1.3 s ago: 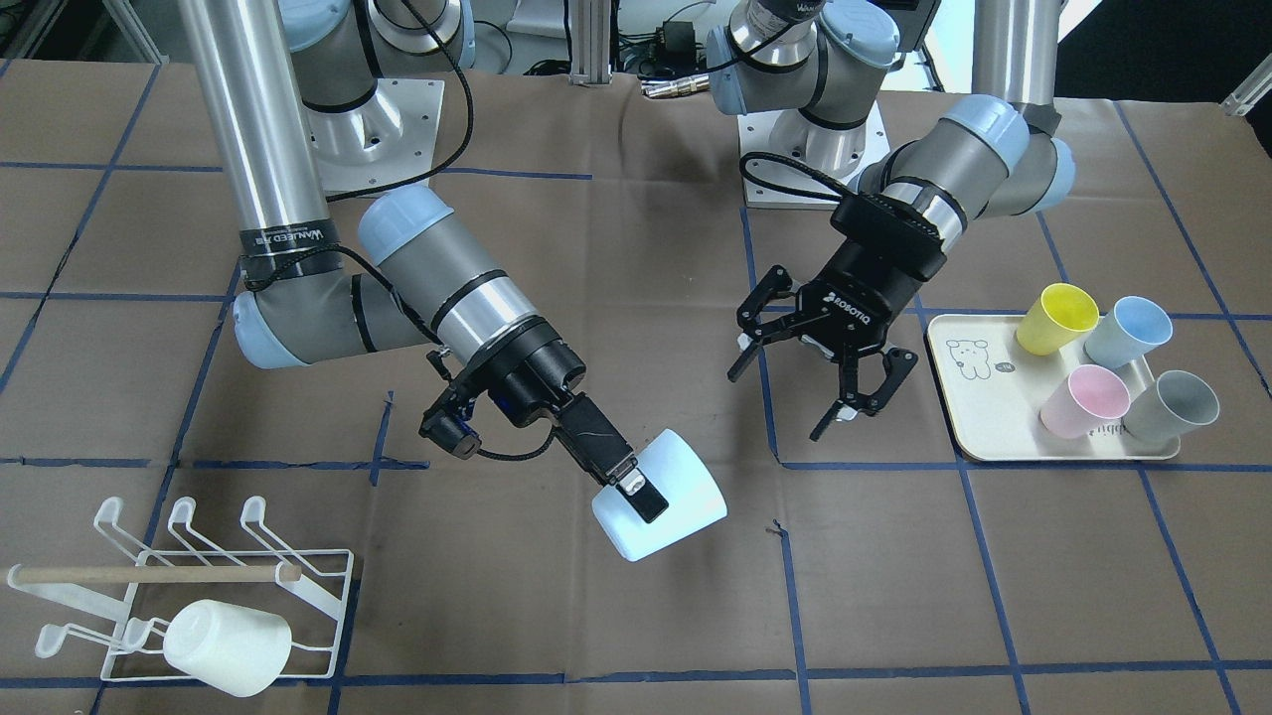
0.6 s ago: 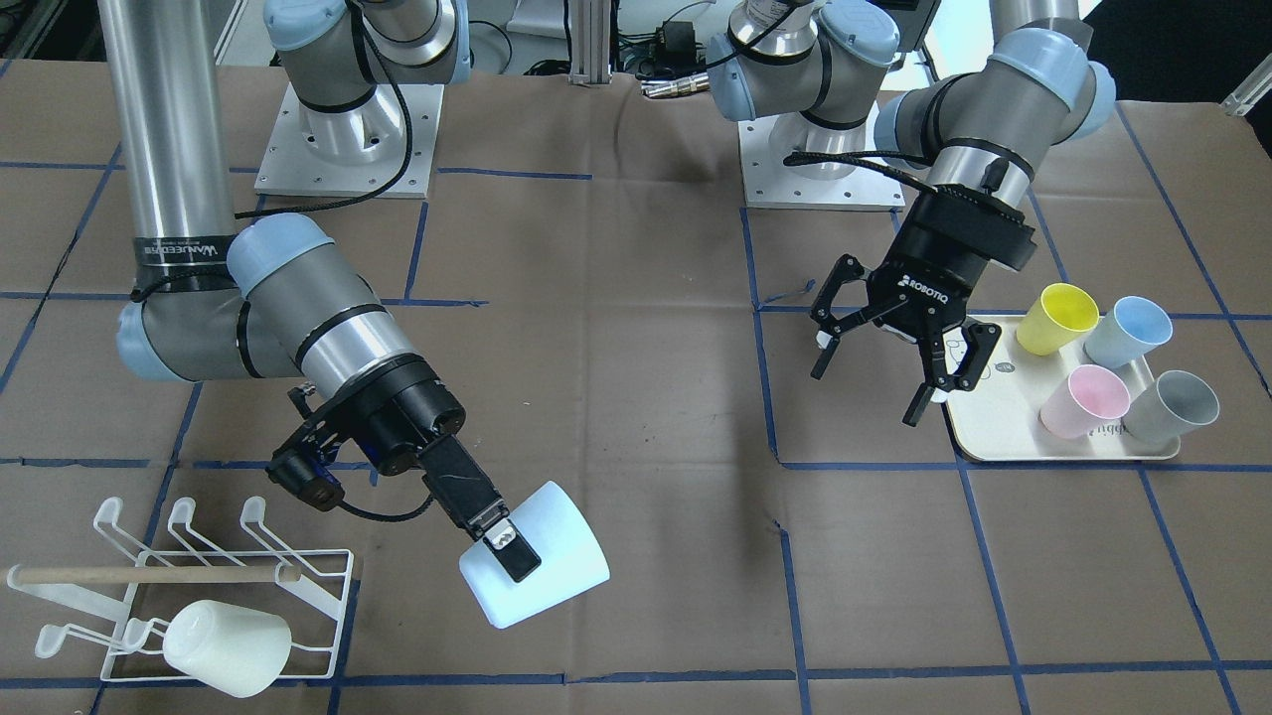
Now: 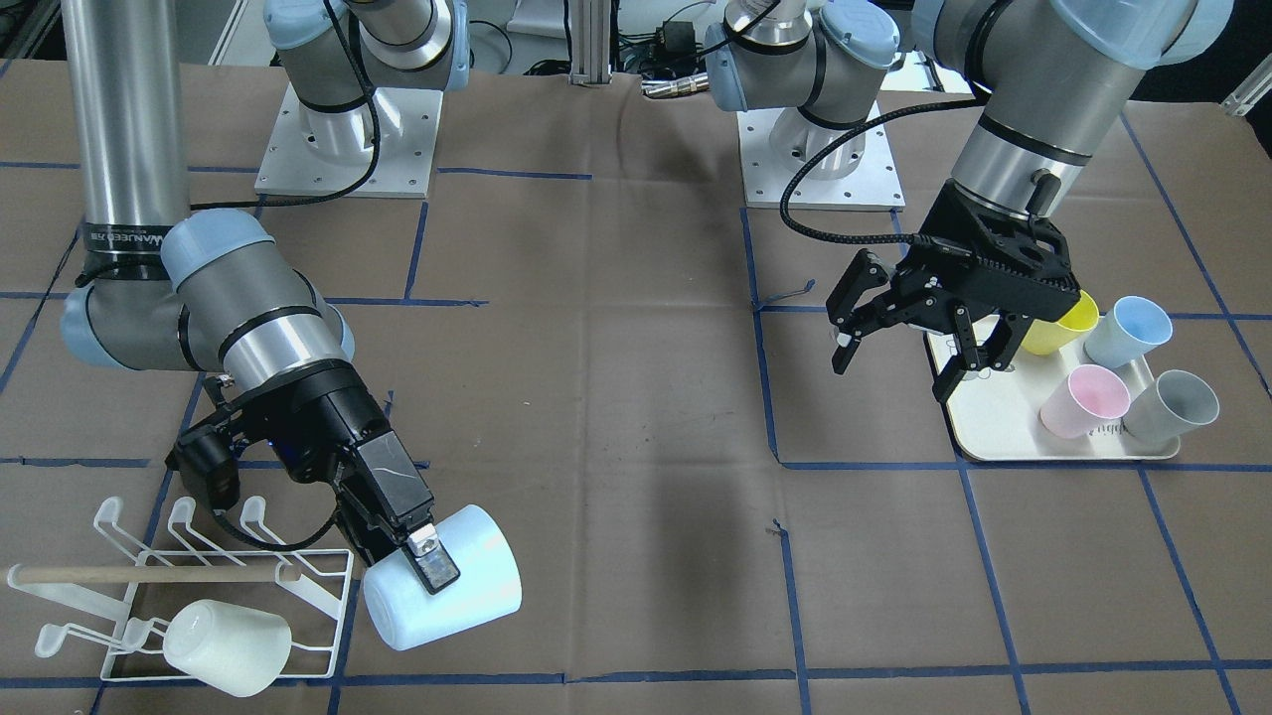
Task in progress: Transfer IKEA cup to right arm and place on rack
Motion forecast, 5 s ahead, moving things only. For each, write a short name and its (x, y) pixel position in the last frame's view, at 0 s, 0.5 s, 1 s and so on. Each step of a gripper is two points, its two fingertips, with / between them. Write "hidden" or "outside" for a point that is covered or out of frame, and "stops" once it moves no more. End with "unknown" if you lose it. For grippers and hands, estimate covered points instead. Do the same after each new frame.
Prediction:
pale blue cup: (441, 578) (344, 597) (247, 616) (160, 637) (76, 659) (8, 677) (19, 677) (31, 676) (42, 675) (56, 667) (70, 660)
robot's left gripper: (933, 399)/(840, 373) (916, 360)/(817, 353) (913, 277)/(819, 271) (947, 265)/(855, 263) (946, 286)/(851, 286) (917, 288)/(821, 287) (910, 284)/(817, 282) stops
robot's right gripper: (448, 586)/(431, 607) (409, 588)/(365, 618) (310, 609)/(241, 638) (150, 638)/(63, 665) (23, 673)/outside (3, 698)/outside (25, 702)/outside (42, 693)/outside (50, 685)/outside (47, 679)/outside (51, 676)/outside

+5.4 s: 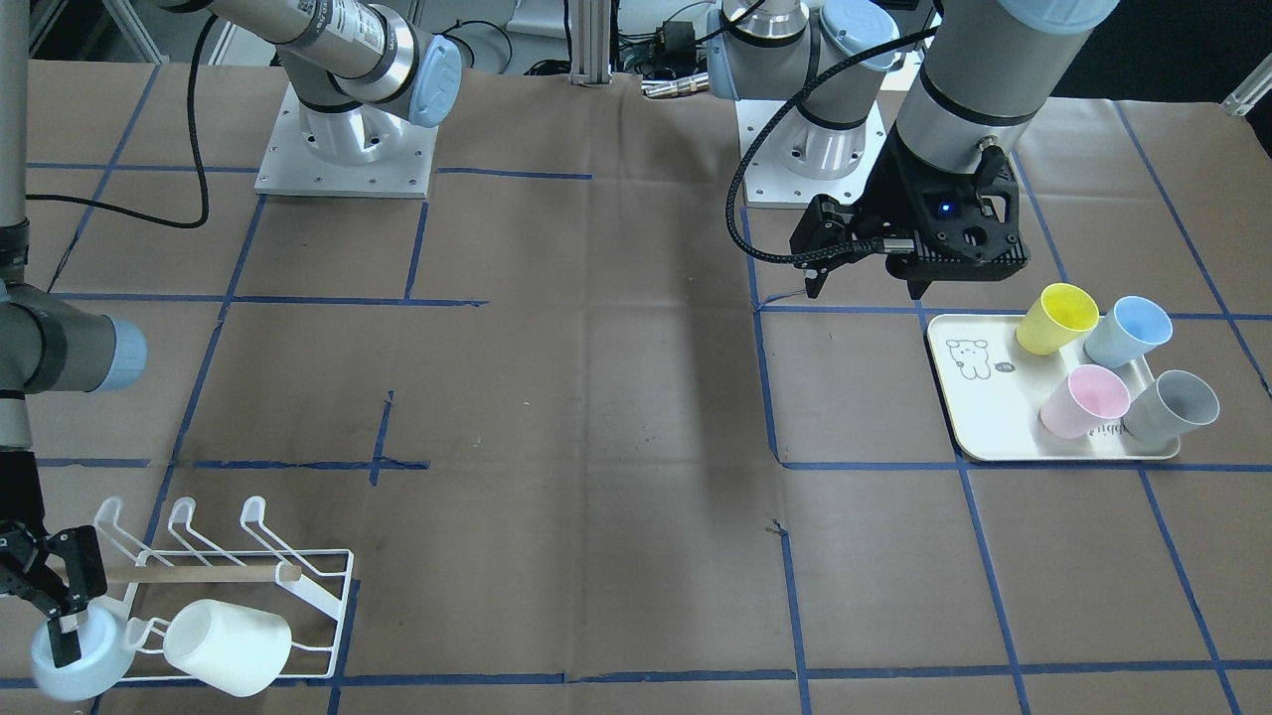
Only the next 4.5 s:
robot's right gripper: (60, 668)/outside (53, 665)/outside (3, 642)/outside (47, 570)/outside (214, 460)/(101, 476) (351, 340)/(255, 354) (391, 270)/(295, 269) (399, 219)/(307, 215) stops

